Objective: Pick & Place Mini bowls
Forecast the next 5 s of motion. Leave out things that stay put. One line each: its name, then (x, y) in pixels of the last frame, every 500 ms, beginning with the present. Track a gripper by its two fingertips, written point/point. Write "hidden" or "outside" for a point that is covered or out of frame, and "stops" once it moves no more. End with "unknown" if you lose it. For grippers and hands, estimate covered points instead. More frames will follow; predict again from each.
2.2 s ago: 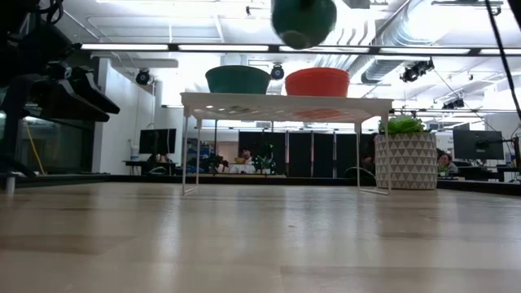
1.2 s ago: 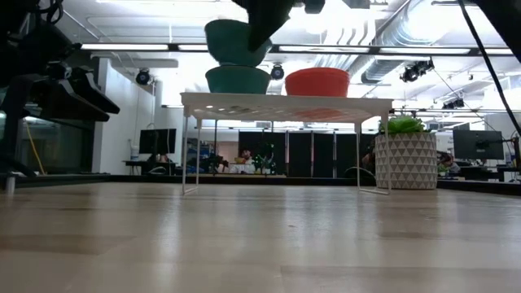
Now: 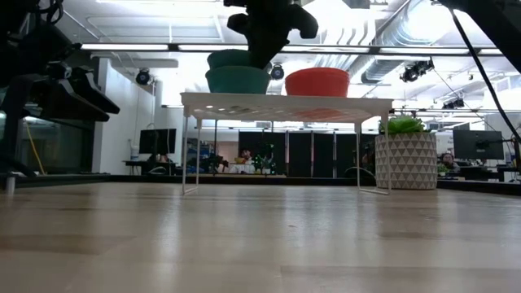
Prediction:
robot's right gripper: (252, 74)/(251, 74) (251, 73)/(246, 72) (247, 63)/(241, 62) (249, 62)/(243, 60) (248, 50)/(242, 49) (251, 47)/(245, 47) (250, 56)/(246, 56) (248, 58)/(244, 57) stops

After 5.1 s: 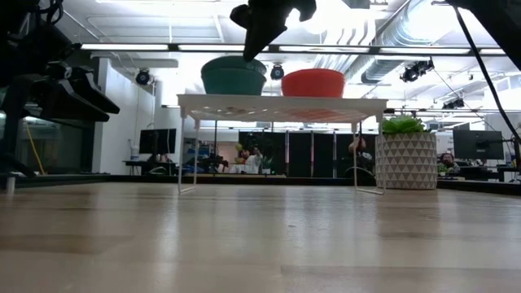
robot's right gripper: (246, 58)/(246, 58) (244, 56)/(244, 56) (244, 57)/(242, 58) (247, 57)/(239, 59) (251, 42)/(243, 44) (281, 20)/(274, 26) outside/(304, 5) outside outside/(422, 6) outside outside

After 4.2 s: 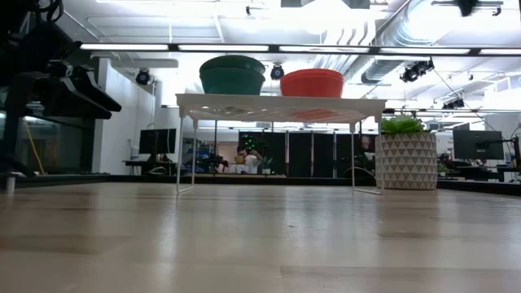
green mini bowl: hidden hidden hidden hidden hidden hidden hidden (501, 2) (477, 2) (444, 2) (415, 5)
robot's left gripper: (116, 97)/(106, 104) (116, 97)/(106, 104) (116, 97)/(106, 104) (116, 97)/(106, 104) (116, 97)/(106, 103) (116, 97)/(106, 103) (116, 97)/(106, 103) (117, 95)/(110, 102) (117, 80)/(100, 80) (113, 42)/(85, 20) outside
robot's right gripper: outside/(472, 10) outside outside outside outside outside outside outside outside (474, 9)/(474, 9) (428, 26)/(428, 27)

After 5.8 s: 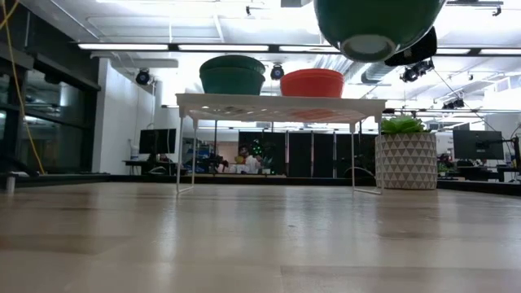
green mini bowl: (379, 17) (370, 26) (362, 35) (357, 41) (370, 35) (377, 28) (386, 22) (394, 22) (397, 24) stops
robot's left gripper: outside outside outside outside/(293, 2) outside/(277, 13) (316, 9)/(277, 36) (328, 7)/(290, 34) outside/(289, 25) outside/(304, 16) outside outside
robot's right gripper: (388, 46)/(388, 47) (368, 65)/(368, 65) (369, 68)/(369, 68) (373, 71)/(373, 71) (382, 70)/(382, 70) (385, 63)/(385, 63) (394, 54)/(394, 55) (402, 60)/(402, 60) (405, 61)/(405, 61) (401, 63)/(401, 63) (394, 57)/(394, 57)

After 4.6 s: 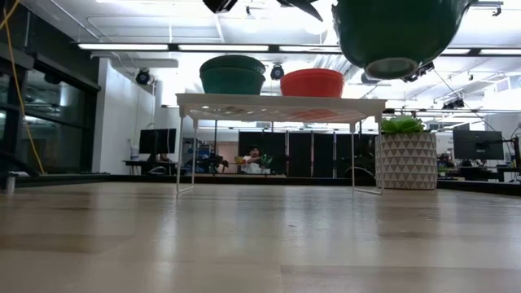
green mini bowl: (401, 27) (396, 26) (390, 25) (387, 28) (383, 24) (381, 17) (376, 19) (345, 4) (286, 6) (268, 24) (263, 32)
robot's left gripper: outside outside/(333, 1) outside/(340, 5) (338, 13)/(337, 15) (334, 15)/(333, 16) (337, 10)/(337, 10) (331, 15)/(331, 15) outside outside (244, 10)/(244, 10) (242, 26)/(242, 26)
robot's right gripper: (402, 63)/(402, 63) (394, 57)/(394, 57) (394, 58)/(394, 58) (392, 61)/(392, 61) (388, 60)/(388, 60) (374, 43)/(375, 56) (354, 24)/(356, 34) outside/(390, 8) (393, 1)/(394, 10) stops

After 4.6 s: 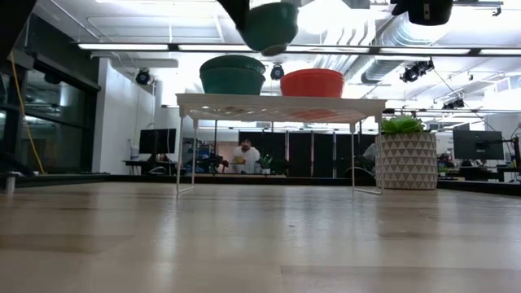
green mini bowl: (267, 28) (263, 33) (258, 38) (232, 43) (209, 52) (222, 43) (233, 57) (237, 64) (238, 71) stops
robot's left gripper: (243, 15)/(243, 15) (242, 26)/(242, 26) (242, 26)/(242, 26) (235, 13)/(235, 13) (183, 39)/(183, 39) (193, 34)/(193, 34) (205, 47)/(205, 47) (208, 52)/(208, 52) (209, 59)/(209, 59) (211, 58)/(207, 59) (214, 54)/(204, 57)
robot's right gripper: (392, 4)/(393, 13) (392, 5)/(393, 13) (392, 7)/(392, 16) (398, 12)/(399, 20) (397, 13)/(397, 21) stops

